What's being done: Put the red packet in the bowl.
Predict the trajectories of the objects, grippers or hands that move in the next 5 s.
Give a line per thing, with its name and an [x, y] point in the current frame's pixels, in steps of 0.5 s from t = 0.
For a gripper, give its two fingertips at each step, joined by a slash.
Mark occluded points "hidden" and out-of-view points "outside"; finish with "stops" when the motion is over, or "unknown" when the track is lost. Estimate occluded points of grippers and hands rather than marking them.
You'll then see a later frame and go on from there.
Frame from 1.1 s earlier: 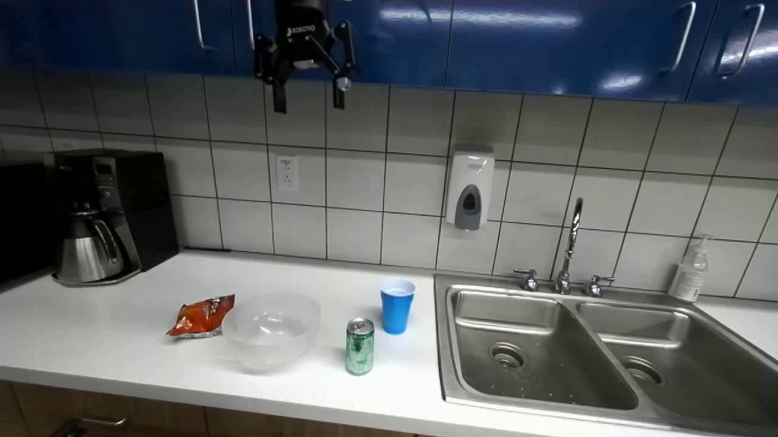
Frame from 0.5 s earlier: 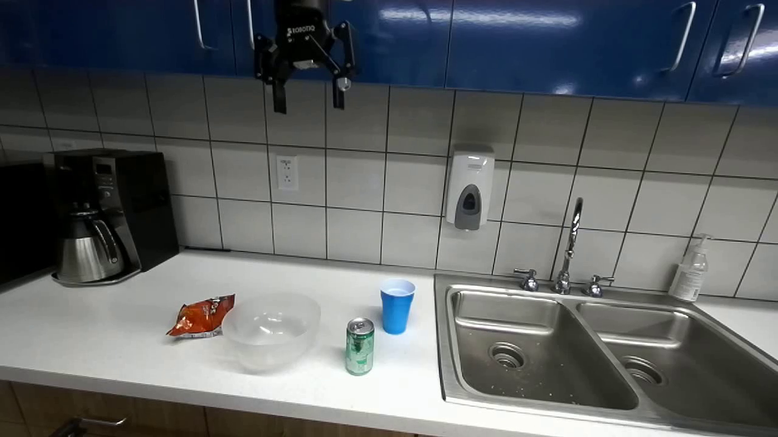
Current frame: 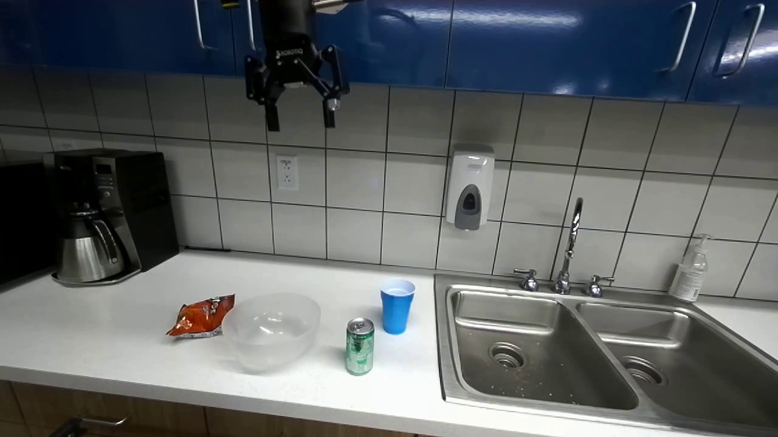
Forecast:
gripper: [331, 128]/[278, 132] [304, 162]/[256, 165] [280, 195]/[238, 192] [267, 219]/[229, 213] [239, 242]/[206, 233] [220, 268]/[193, 256] [211, 287]/[187, 274] [212, 294]/[190, 281] [214, 299]/[194, 287] [213, 305]/[194, 293] [214, 310]/[195, 298]

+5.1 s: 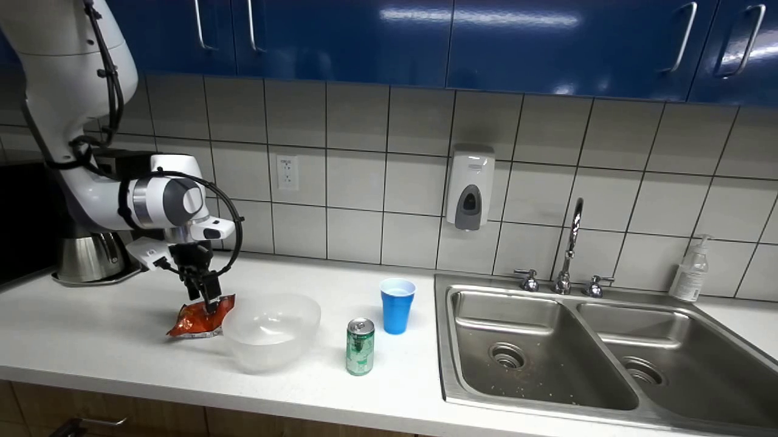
red chip packet: [202, 317] [202, 317] [206, 315] [219, 292] [232, 275] [247, 275] [259, 290] [263, 306] [262, 317] stops
gripper: [214, 310]/[195, 299] [210, 310]/[202, 305] [209, 307]/[209, 307] [220, 284]/[220, 284] [230, 263]/[230, 263] [245, 264]/[245, 264] [263, 281]/[263, 281] [264, 300]/[264, 300] [265, 317]/[265, 316] [272, 320]/[260, 312] [273, 302]/[250, 289]

